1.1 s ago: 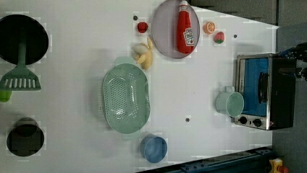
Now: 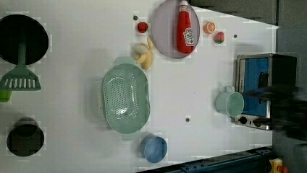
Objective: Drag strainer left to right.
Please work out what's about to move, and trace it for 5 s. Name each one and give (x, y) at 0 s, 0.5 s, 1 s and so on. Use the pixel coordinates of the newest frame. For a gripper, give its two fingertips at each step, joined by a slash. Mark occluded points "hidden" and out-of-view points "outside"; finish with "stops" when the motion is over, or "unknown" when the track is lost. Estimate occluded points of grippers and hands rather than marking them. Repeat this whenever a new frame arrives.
green oval strainer: (126, 98) (126, 98) (126, 98) (126, 98) (126, 98) (129, 98) (136, 94) (147, 93) (162, 90) (175, 88) (186, 88)
black robot gripper: (244, 94)/(252, 121) (183, 93)/(192, 120) (128, 92)/(136, 119) (129, 83)/(134, 107) (130, 81)/(133, 104) (133, 84)/(136, 107) (141, 80)/(144, 102) (154, 80)/(156, 102) (166, 77)/(168, 98) (178, 76)/(180, 97) (188, 78)/(190, 97)

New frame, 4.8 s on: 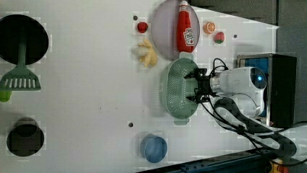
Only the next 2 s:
green oval strainer: (182, 88) (193, 88) (203, 89) (207, 90) (207, 90)
black robot gripper: (184, 77)/(186, 97) (195, 78)/(197, 97) (206, 79)/(208, 97) (211, 79)/(213, 97) (217, 78)/(223, 97)

